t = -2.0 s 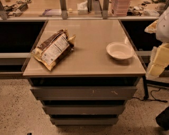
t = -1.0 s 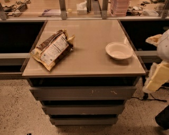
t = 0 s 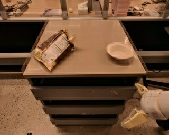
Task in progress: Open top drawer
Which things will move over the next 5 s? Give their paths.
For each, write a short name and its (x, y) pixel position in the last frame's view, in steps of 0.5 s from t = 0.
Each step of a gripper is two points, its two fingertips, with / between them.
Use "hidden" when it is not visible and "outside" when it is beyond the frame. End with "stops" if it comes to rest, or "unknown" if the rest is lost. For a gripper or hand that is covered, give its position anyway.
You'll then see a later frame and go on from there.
robot gripper: (135, 84)/(123, 125) (130, 87)/(120, 111) (125, 95)/(123, 101) (125, 97)/(123, 101) (125, 98)/(124, 101) (124, 93)/(123, 96) (124, 89)/(123, 91) (120, 87)/(118, 89) (118, 85)/(116, 87) (117, 80)/(115, 82) (116, 79)/(115, 81)

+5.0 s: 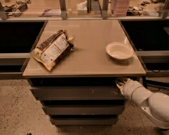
robot gripper: (116, 79)/(115, 81) (117, 79)/(115, 81) (117, 79)/(115, 81) (115, 83)/(114, 85) (114, 87)/(113, 89) (113, 90)/(112, 91) (114, 88)/(112, 89) (113, 84)/(112, 86) stops

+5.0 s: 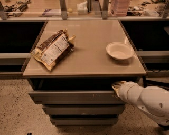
grey drawer: (83, 93) (83, 93) (83, 93) (83, 93) (83, 94) (83, 96) (83, 98) (83, 100) (83, 103) (83, 104) (83, 105)
robot gripper: (112, 84)/(112, 86) (112, 84)/(111, 86) (112, 84)/(111, 86) (111, 85)/(110, 86) (109, 86)/(108, 88) (109, 88)/(108, 90) (108, 91)/(107, 93) (108, 94)/(107, 96) (107, 97)/(106, 99) (106, 101)/(105, 103) (105, 105)/(105, 108)

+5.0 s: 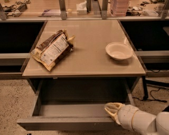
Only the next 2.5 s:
robot gripper: (105, 105)/(105, 108) (99, 99)/(97, 102) (97, 97)/(95, 100) (97, 97)/(95, 99) (107, 90)/(90, 110) (116, 84)/(84, 122)

